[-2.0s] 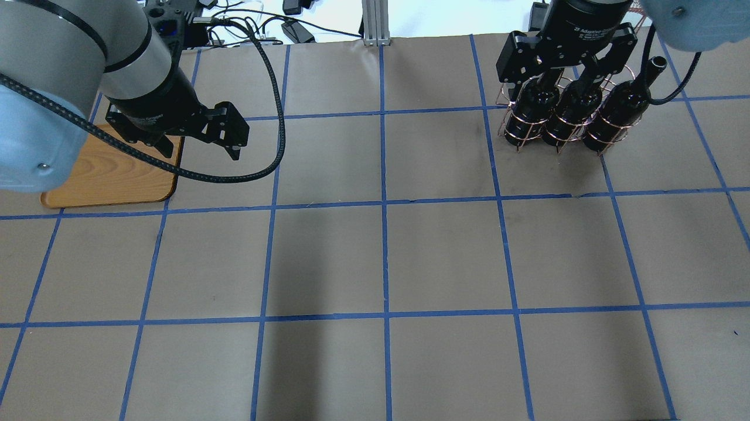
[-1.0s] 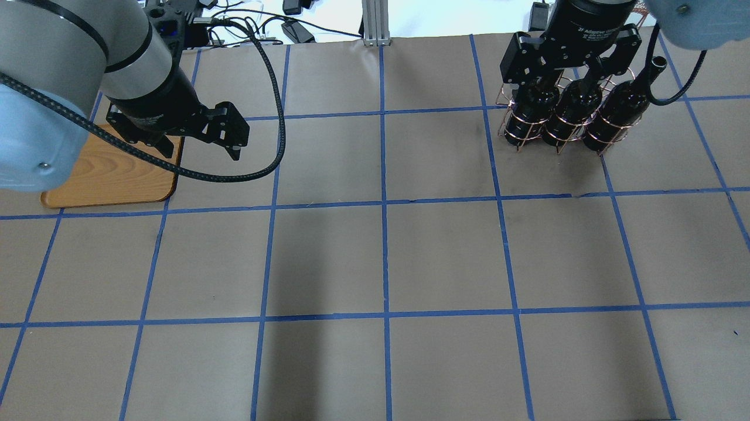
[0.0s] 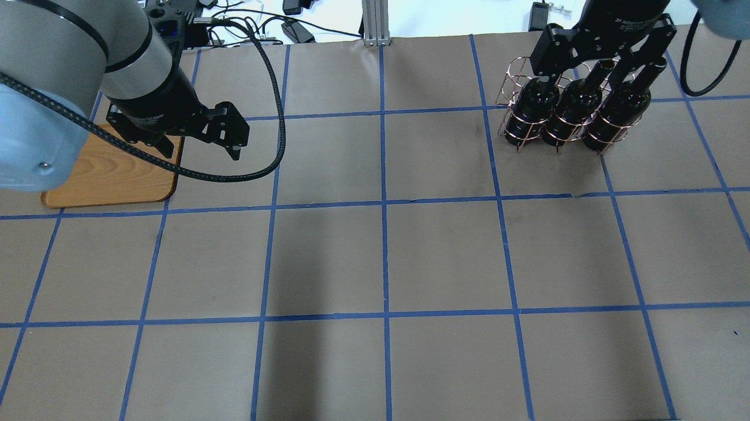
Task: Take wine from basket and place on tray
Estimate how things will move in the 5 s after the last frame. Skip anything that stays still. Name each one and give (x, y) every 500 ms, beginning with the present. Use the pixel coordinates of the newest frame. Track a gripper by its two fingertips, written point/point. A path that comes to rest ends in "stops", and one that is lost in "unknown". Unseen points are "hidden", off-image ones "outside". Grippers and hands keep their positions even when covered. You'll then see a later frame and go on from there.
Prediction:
dark wine bottle: (577, 105) (577, 105) (577, 105) (577, 105) (577, 105) (577, 105) (579, 103) (589, 89) (598, 90) (597, 112) (536, 125)
robot's right gripper: (546, 90)/(610, 85) (597, 76)/(658, 68) (597, 69)/(648, 61) (587, 75)/(630, 68) (582, 75)/(621, 69) (589, 76)/(613, 72) (595, 76)/(613, 73) (609, 59)/(629, 56) (638, 51)/(661, 47) (642, 58)/(666, 54) (551, 81)/(574, 78)

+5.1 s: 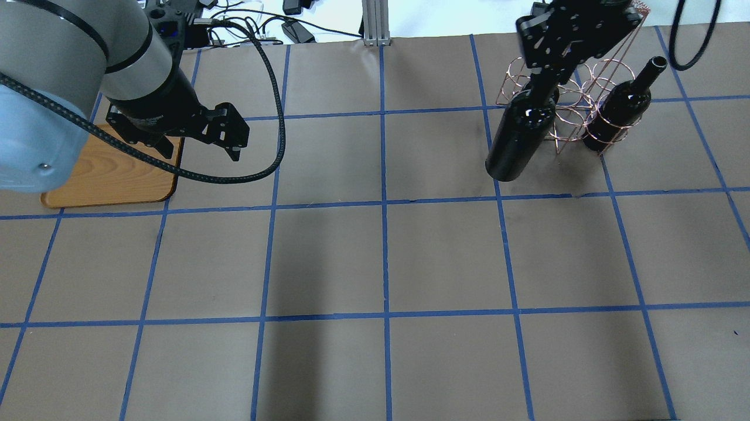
dark wine bottle: (524, 126) (447, 139) (391, 162) (341, 192) (316, 206) (307, 208) (297, 210) (291, 210) stops
robot's left gripper: (172, 152)/(234, 154) (173, 154)/(234, 155) (172, 153)/(233, 155) (159, 148)/(220, 150) (133, 143)/(195, 149) (128, 144)/(189, 150) (128, 144)/(189, 150) (129, 145)/(190, 151) (129, 148)/(190, 153) (134, 157)/(196, 157) (190, 163)/(251, 159)
robot's right gripper: (536, 84)/(558, 80) (444, 100)/(465, 98) (382, 131)/(402, 129) (324, 168)/(344, 166) (301, 182)/(321, 181) (289, 184)/(308, 183) (280, 186)/(299, 185) (275, 187)/(297, 187) (260, 176)/(310, 178) (306, 140)/(365, 138) (422, 95)/(481, 91)

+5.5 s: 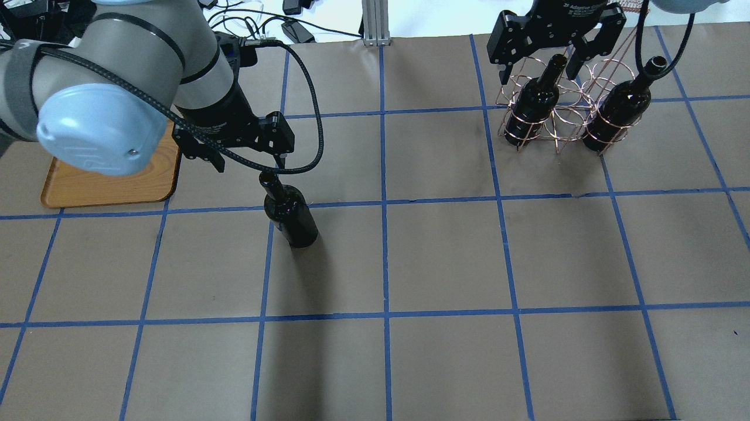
dark wine bottle: (289, 210) (289, 210) (289, 210) (289, 210) (286, 207) (241, 188) (170, 167) (139, 153) (108, 138) stops
robot's left gripper: (224, 167)/(279, 163) (241, 175)/(292, 171) (250, 185)/(294, 180) (262, 190)/(285, 187) (261, 187)/(279, 185) (214, 162)/(233, 161) (124, 138)/(143, 137) (65, 117)/(83, 115) (55, 109)/(71, 107) stops
robot's right gripper: (504, 81)/(566, 77) (513, 104)/(576, 100) (514, 115)/(576, 111) (513, 115)/(576, 111) (513, 113)/(575, 109) (514, 110)/(576, 106) (517, 111)/(580, 107) (522, 105)/(587, 102) (523, 107)/(588, 103) (522, 111)/(586, 108) (521, 115)/(585, 111)

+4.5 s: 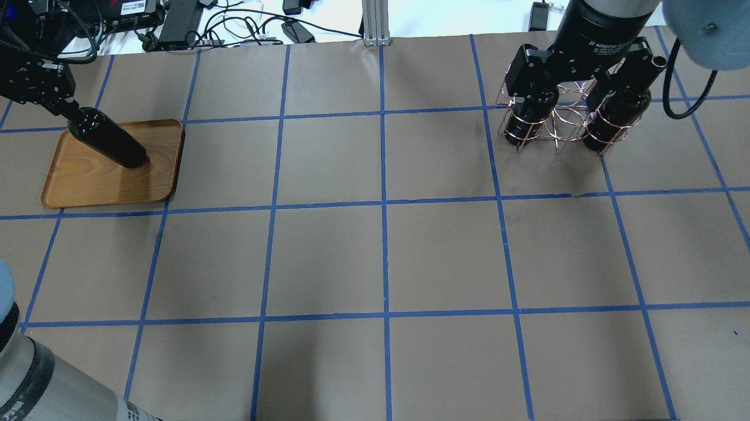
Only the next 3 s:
robot's left gripper: (54, 110)/(71, 107) (55, 110)/(72, 107) (41, 108)/(74, 103) (49, 104)/(94, 97) (120, 113)/(174, 107) (170, 134)/(229, 136) (154, 136)/(218, 139)

